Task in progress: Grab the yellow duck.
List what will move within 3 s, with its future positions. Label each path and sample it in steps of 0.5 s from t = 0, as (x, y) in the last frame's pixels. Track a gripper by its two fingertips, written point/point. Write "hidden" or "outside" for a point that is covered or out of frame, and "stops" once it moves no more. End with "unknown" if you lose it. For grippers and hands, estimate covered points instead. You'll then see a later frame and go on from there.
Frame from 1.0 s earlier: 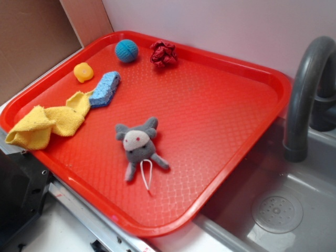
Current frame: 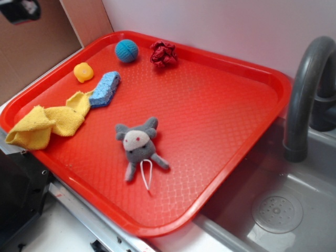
robot's right gripper: outside/(30, 25) (22, 48)/(61, 36) (43, 62)/(79, 52) (62, 75)/(94, 63) (73, 83)/(100, 74) (78, 81)/(100, 75) (72, 59)/(95, 57)

